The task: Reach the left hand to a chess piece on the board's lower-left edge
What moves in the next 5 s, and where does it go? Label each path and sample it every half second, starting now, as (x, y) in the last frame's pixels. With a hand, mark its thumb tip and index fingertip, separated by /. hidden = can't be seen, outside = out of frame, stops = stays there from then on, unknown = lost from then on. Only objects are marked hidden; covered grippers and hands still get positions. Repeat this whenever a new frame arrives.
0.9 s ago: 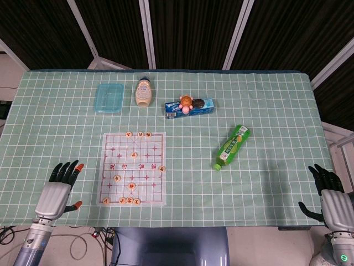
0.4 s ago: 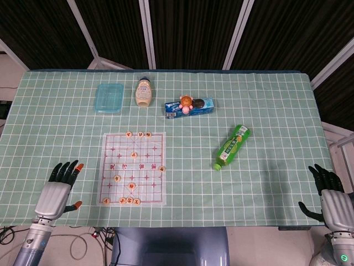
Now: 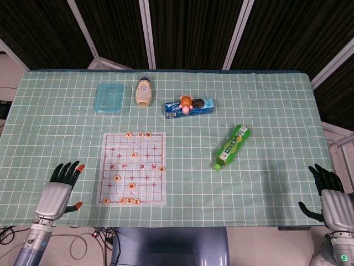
round wooden chess piece: (106, 201) (106, 201) (106, 201) (106, 201) (106, 201) (106, 201) (106, 201) (108, 198) (106, 192) (104, 187) (102, 185)
left robot hand: (82, 203)/(85, 165) (86, 203)/(90, 166) (98, 205)/(102, 187) (101, 205)/(104, 192) (103, 206)/(106, 195) (105, 205)/(108, 196) (106, 205)/(107, 197) (108, 201)/(109, 194) (106, 196)/(106, 188) (104, 191)/(104, 183) (103, 189)/(103, 181)

